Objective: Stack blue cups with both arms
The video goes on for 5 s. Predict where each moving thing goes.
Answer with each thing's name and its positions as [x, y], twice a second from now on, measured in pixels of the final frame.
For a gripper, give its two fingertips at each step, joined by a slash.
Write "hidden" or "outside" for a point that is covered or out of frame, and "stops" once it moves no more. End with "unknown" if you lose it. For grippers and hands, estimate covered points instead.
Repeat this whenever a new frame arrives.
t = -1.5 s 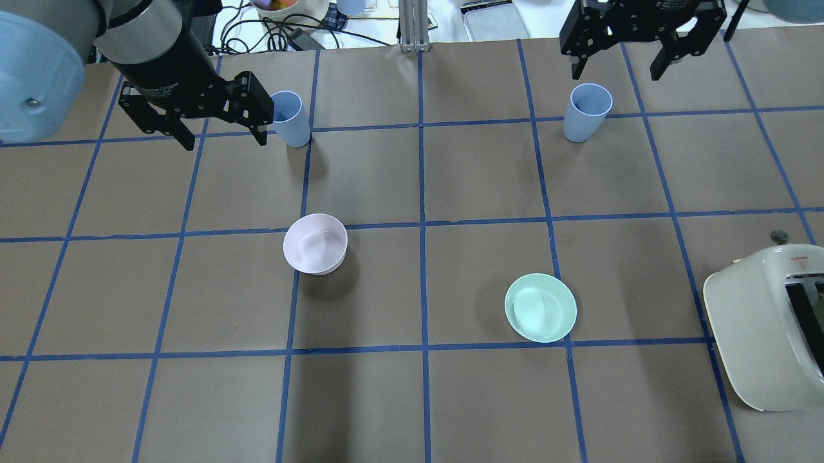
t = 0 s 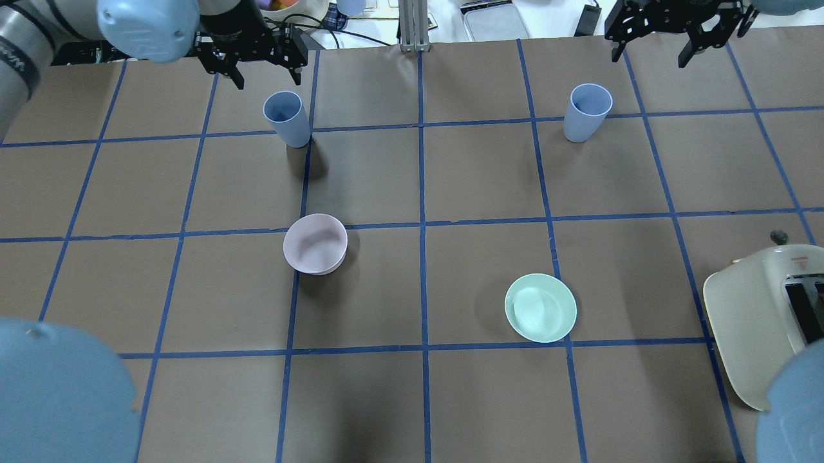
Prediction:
blue cup: [288, 118] [288, 118] [288, 118] [300, 117] [368, 127] [419, 201] [424, 260] [420, 287] [427, 286] [433, 285] [436, 284]
blue cup: [587, 112] [587, 112] [587, 112] [587, 112] [587, 112] [591, 112] [595, 98] [580, 97] [563, 115] [546, 132] [511, 157]
robot's left gripper: [244, 86]/[296, 82] [270, 97]/[314, 96] [285, 112]/[320, 112] [312, 110]/[314, 110] [382, 111]/[384, 111] [438, 188]/[440, 188] [444, 247]/[447, 246] [437, 271]/[443, 270] [417, 259]/[462, 253] [377, 222]/[431, 211] [284, 154]/[344, 149]
robot's right gripper: [616, 59]/[677, 64] [617, 78]/[668, 85] [607, 92]/[654, 99] [598, 101]/[644, 109] [596, 109]/[630, 116] [610, 111]/[613, 112] [615, 94]/[618, 95] [601, 92]/[603, 92] [592, 99]/[594, 99] [583, 123]/[585, 123] [539, 156]/[541, 156]

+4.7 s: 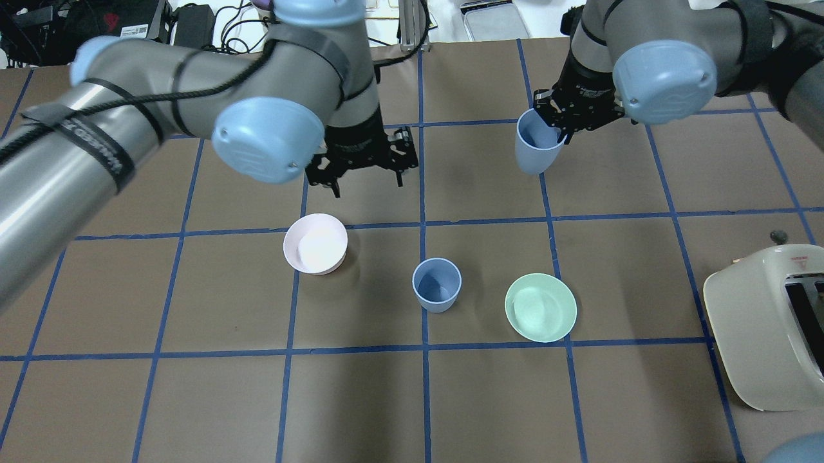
blue cup: [538, 140] [487, 173] [459, 214] [446, 240] [442, 251] [437, 258] [437, 263] [438, 268] stops
robot's left gripper: [338, 191]/[394, 181] [257, 137]/[319, 136] [237, 136]/[300, 137] [232, 144]/[296, 144] stops
robot's right gripper: [560, 141]/[563, 141] [512, 173]/[515, 174] [473, 214]/[475, 215] [474, 243]/[477, 244] [469, 252]/[472, 253] [462, 256]/[465, 257] [456, 258]/[467, 260] [437, 239]/[487, 248] [475, 159]/[539, 163] [534, 100]/[605, 104] [538, 114]/[606, 110]

